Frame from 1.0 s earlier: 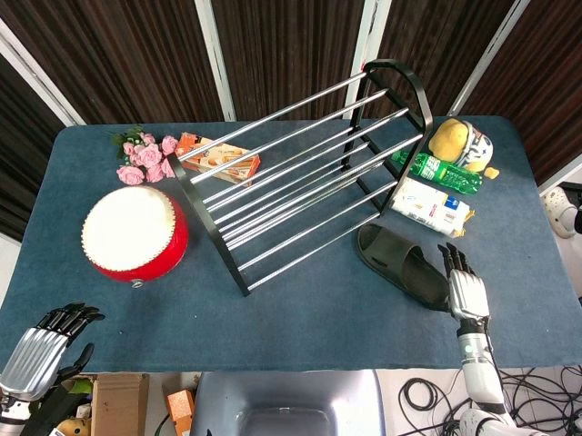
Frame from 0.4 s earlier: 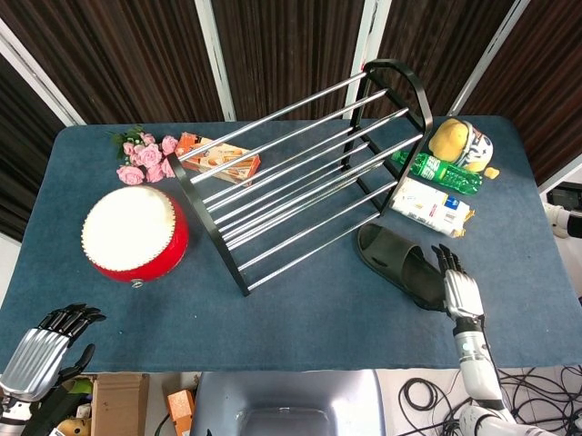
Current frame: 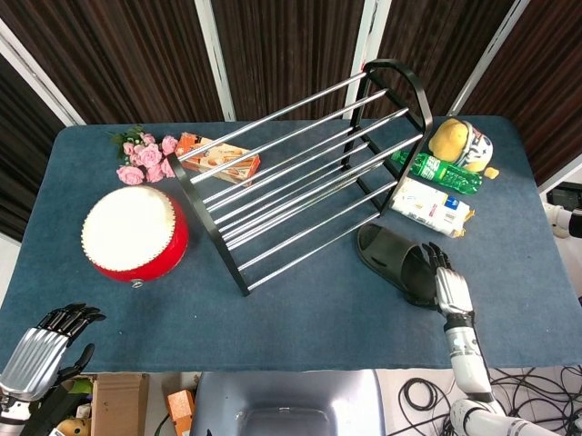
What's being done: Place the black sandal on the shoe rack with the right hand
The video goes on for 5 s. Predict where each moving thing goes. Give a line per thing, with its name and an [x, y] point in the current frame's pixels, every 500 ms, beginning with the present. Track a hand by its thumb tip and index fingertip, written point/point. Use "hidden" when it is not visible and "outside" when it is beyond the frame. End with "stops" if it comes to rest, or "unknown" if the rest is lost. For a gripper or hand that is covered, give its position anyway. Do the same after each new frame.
black sandal: [404, 267] [406, 264] [372, 282] [348, 292] [338, 309] [342, 302] [340, 256] [325, 207] [319, 187] [314, 191] [309, 188]
left hand: [93, 345]/[105, 318] [93, 345]/[105, 318] [94, 345]/[107, 318] [94, 345]/[107, 318] [96, 344]/[109, 317] [98, 345]/[111, 318] [101, 346]/[115, 319] [105, 348]/[119, 322] [106, 350]/[120, 324] stops
right hand: [408, 297]/[423, 244] [412, 292]/[421, 260] [391, 311]/[391, 284] [374, 320]/[370, 294] [373, 337]/[363, 309] [378, 333]/[370, 302] [370, 293]/[365, 263] [349, 245]/[347, 214] [335, 224]/[336, 194] [328, 226]/[330, 194] [319, 218]/[334, 179]

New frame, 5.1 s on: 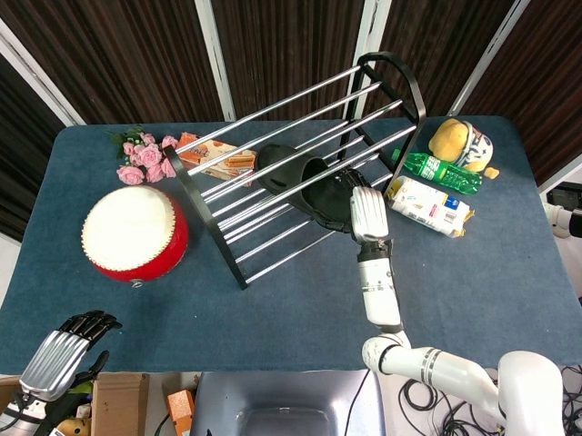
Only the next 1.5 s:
right hand: [317, 217]/[335, 177] [318, 226]/[336, 167] [345, 269]/[350, 205] [385, 307]/[381, 246]

